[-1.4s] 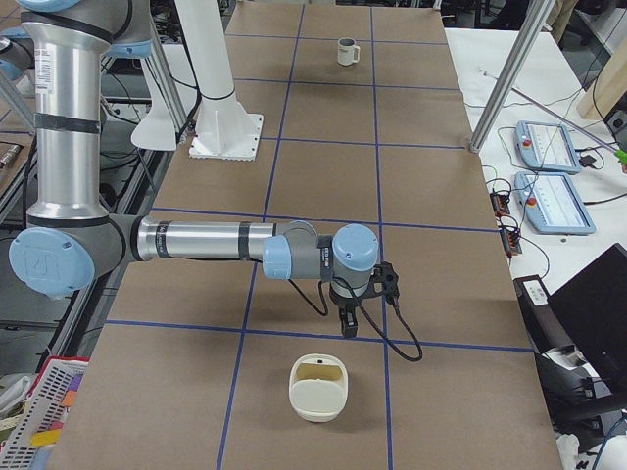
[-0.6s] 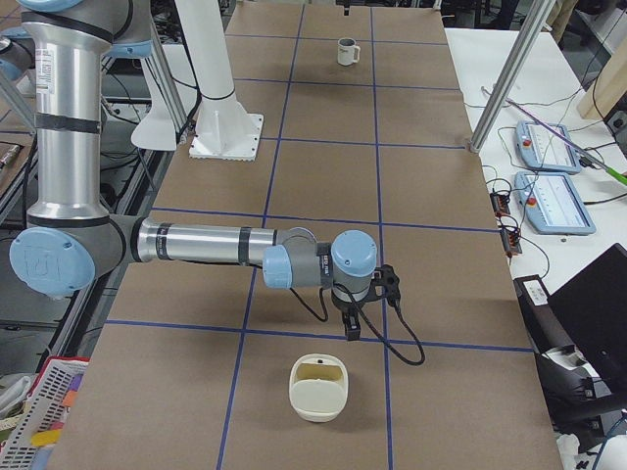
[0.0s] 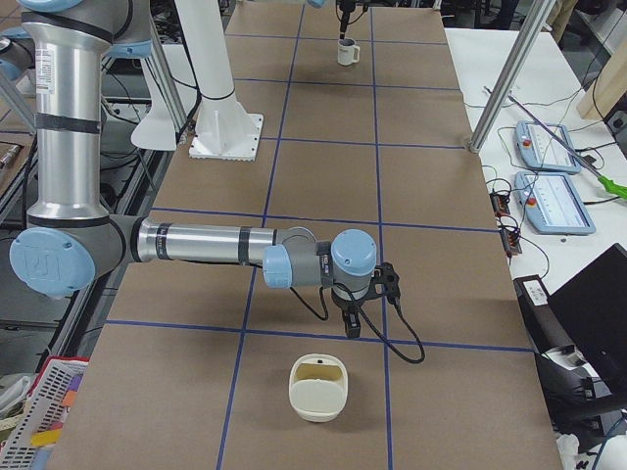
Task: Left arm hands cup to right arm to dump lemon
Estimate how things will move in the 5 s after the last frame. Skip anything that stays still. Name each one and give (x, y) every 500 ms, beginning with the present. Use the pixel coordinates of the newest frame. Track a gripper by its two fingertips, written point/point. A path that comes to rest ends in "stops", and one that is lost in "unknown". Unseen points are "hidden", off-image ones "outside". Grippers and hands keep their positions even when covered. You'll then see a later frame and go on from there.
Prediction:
white mug: (347, 52) (347, 52) (347, 52) (348, 51) (359, 54) (360, 72) (363, 81) (365, 91) (359, 95) (351, 99) (342, 105)
robot's left gripper: (343, 33)/(340, 41) (346, 37)/(344, 44) (345, 42)/(344, 45) (346, 42)/(346, 42) (356, 43)/(356, 43) (353, 62)/(353, 62) (356, 76)/(357, 76) (357, 78)/(358, 78) (353, 82)/(353, 82) (342, 89)/(343, 89) (335, 93)/(335, 93)
robot's right gripper: (343, 297)/(350, 330) (343, 296)/(349, 329) (343, 294)/(352, 327) (344, 285)/(355, 317) (356, 245)/(364, 274) (360, 192)/(370, 218) (353, 155)/(363, 177) (329, 124)/(337, 142) (325, 109)/(331, 125) (327, 103)/(331, 118) (327, 100)/(332, 116)

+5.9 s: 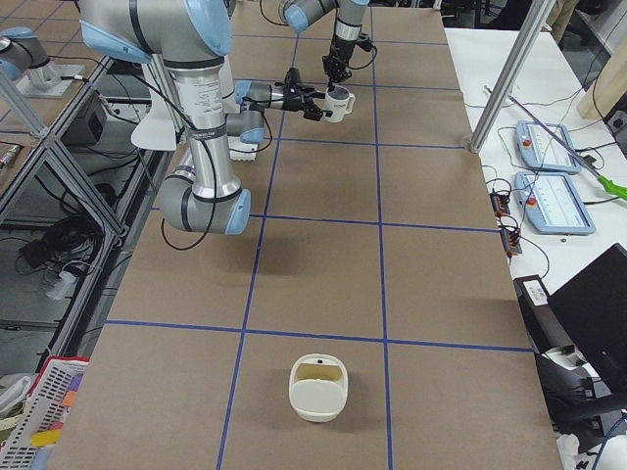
white mug: (337, 104) (336, 103) (335, 102) (333, 102) (332, 101) (330, 101) (332, 109) (335, 119) (335, 141) (329, 197) (323, 254)
robot's left gripper: (329, 92)/(329, 92) (327, 90)/(328, 91) (326, 90)/(326, 90) (324, 89)/(325, 89) (323, 89)/(323, 90) (322, 90)/(322, 90) (321, 88)/(322, 89) (319, 69)/(330, 77) (322, 60)/(337, 69) stops
robot's right gripper: (327, 99)/(332, 115) (327, 99)/(332, 115) (327, 99)/(332, 115) (327, 100)/(332, 116) (328, 100)/(332, 116) (328, 100)/(333, 116) (329, 104)/(334, 118) (329, 109)/(333, 122) (340, 137)/(344, 152) (342, 188)/(346, 208) (329, 253)/(334, 279)

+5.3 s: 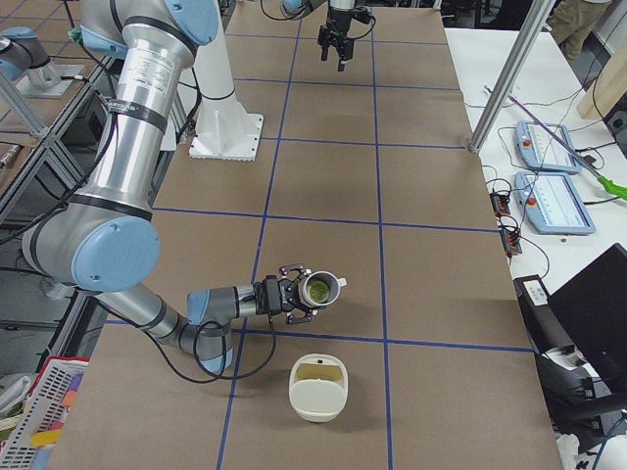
white mug: (319, 289) (312, 309) (305, 329) (303, 336) (305, 335) (310, 333) (331, 324) (352, 315) (350, 318) (343, 325) (336, 334)
robot's right gripper: (322, 273)/(327, 303) (313, 292)/(316, 322) (308, 311)/(307, 338) (308, 316)/(306, 339) (310, 318)/(306, 338) (315, 316)/(312, 334) (326, 305)/(322, 328) (350, 294)/(344, 319) (364, 295)/(356, 319) (346, 305)/(337, 326) (341, 318)/(330, 332)

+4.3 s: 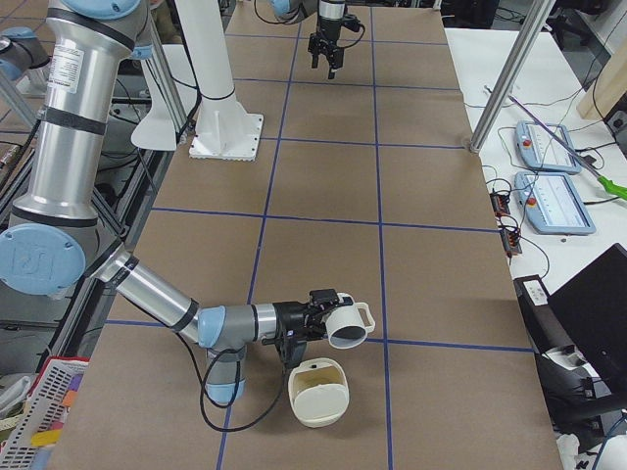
white mug: (346, 322) (339, 330) (332, 339) (327, 347) (325, 353) (322, 349) (323, 347) (355, 306) (388, 265) (414, 218) (410, 176)
robot's left gripper: (314, 71)/(329, 81) (314, 71)/(329, 81) (313, 71)/(329, 81) (313, 70)/(329, 80) (314, 71)/(329, 81) (316, 73)/(331, 83) (318, 72)/(333, 81) (317, 72)/(332, 81) (319, 71)/(334, 80) (332, 71)/(347, 81) (353, 73)/(369, 81)
robot's right gripper: (353, 301)/(344, 324) (342, 313)/(331, 330) (341, 326)/(329, 335) (340, 339)/(328, 338) (340, 347)/(328, 339) (337, 346)/(326, 332) (338, 346)/(327, 328) (368, 308)/(353, 300) (402, 250)/(384, 261) (419, 205)/(408, 231) (418, 165)/(416, 188)

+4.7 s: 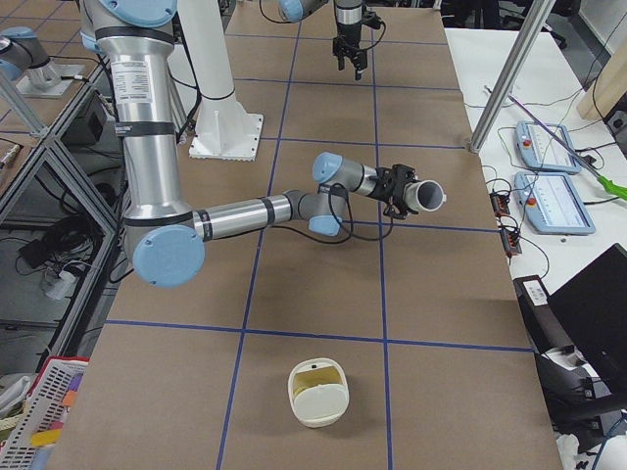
white mug: (424, 196) (397, 160) (370, 123) (361, 109) (360, 105) (359, 101) stops
robot's left gripper: (341, 72)/(356, 81) (365, 70)/(381, 78) (372, 65)/(388, 73) (359, 68)/(375, 77) (350, 74)/(362, 83) (351, 77)/(360, 85) (347, 81)/(356, 88) (346, 83)/(354, 90) (346, 84)/(353, 90) (348, 87)/(350, 88) (348, 86)/(348, 87)
robot's right gripper: (422, 188)/(417, 214) (404, 148)/(403, 167) (371, 120)/(371, 134) (357, 112)/(357, 124) (358, 106)/(357, 119) (360, 101)/(359, 114) (361, 102)/(361, 115) (362, 102)/(361, 116) (362, 100)/(361, 114) (362, 99)/(361, 113) (358, 105)/(357, 121)

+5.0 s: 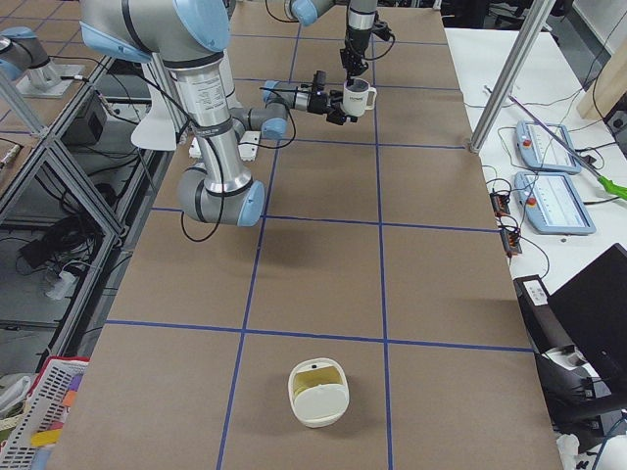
white mug: (357, 98) (354, 88) (352, 78) (351, 64) (358, 49) (353, 48) (350, 48) (348, 51) stops
robot's left gripper: (348, 86)/(348, 87) (346, 79)/(347, 80) (344, 67)/(345, 68) (348, 54)/(348, 55) (358, 35)/(358, 36) (351, 36)/(351, 37) (346, 43)/(346, 44) (345, 43)/(343, 47) (353, 23)/(349, 31) (355, 4)/(352, 12) outside/(352, 5)
robot's right gripper: (358, 106)/(357, 121) (350, 121)/(351, 136) (357, 144)/(359, 159) (375, 176)/(382, 194) (368, 221)/(378, 246) (356, 245)/(364, 272) (346, 245)/(353, 275) (347, 243)/(353, 273) (346, 243)/(353, 273) (336, 261)/(341, 293) (327, 276)/(330, 309)

